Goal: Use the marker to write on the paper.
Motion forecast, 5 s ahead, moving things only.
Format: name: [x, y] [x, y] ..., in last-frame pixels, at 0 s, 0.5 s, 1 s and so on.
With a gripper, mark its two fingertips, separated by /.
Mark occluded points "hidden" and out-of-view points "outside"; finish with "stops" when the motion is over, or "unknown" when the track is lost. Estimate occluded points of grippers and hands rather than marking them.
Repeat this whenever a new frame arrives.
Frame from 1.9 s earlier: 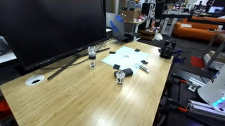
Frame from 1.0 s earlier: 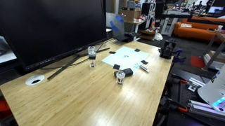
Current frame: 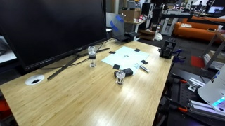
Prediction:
gripper: [156, 24]/[154, 30] [156, 24]/[154, 30] [156, 36]/[152, 41] [160, 44]/[154, 51] [159, 45]/[153, 51] [151, 53]/[145, 58] [150, 54]/[144, 59] [148, 56]/[142, 60] [145, 60]/[139, 64] [143, 63]/[136, 67] [143, 64]/[136, 68]

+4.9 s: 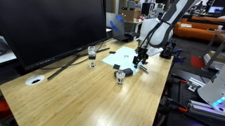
black and white marker: [143, 68] [143, 68] [143, 68] [143, 68] [143, 68] [145, 68] [149, 65] [154, 60] [152, 54] [151, 51] [148, 50]
gripper: [142, 64]/[136, 68] [143, 65]/[136, 69] [142, 65]/[136, 68] [139, 66]/[137, 67] [139, 66]/[138, 67] [140, 67]/[139, 67] [144, 64]/[143, 65] [149, 60]/[148, 61] [149, 53]/[148, 53] [148, 53]/[146, 53] [146, 53]/[145, 53]

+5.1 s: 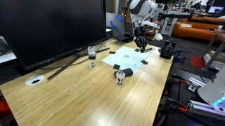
black and white marker: [147, 50] [142, 52] [138, 54] [134, 55] [133, 57] [134, 58] [135, 58] [134, 56] [130, 53] [131, 57] [132, 57]
gripper: [144, 53]/[143, 53] [140, 55]/[138, 55] [136, 56]/[135, 57] [132, 58]/[130, 58] [131, 59]/[129, 59] [132, 59]/[131, 60] [134, 61]/[133, 61] [132, 58]/[130, 59] [128, 54]/[127, 54] [130, 58]/[128, 59] [131, 58]/[129, 59]

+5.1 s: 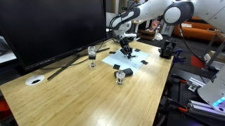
black and white marker: [133, 57] [133, 57] [133, 57] [134, 58] [135, 58] [135, 59] [134, 60] [131, 58] [127, 52] [128, 50] [134, 55]
gripper: [131, 58]/[130, 59] [132, 59]/[130, 59] [131, 59]/[130, 59] [132, 60]/[131, 60] [133, 60]/[132, 60] [134, 60]/[133, 60] [133, 62]/[131, 62] [131, 62]/[130, 62] [125, 53]/[123, 53] [126, 52]/[124, 52] [130, 56]/[130, 57]

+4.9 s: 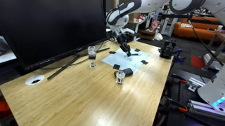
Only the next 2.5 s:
black and white marker: [134, 55] [133, 56] [135, 60] [133, 66] [136, 72] [140, 78]
gripper: [130, 56]/[130, 56] [130, 58]/[129, 58] [131, 62]/[131, 62] [129, 67]/[129, 68] [134, 72]/[134, 73] [135, 72]/[134, 74]

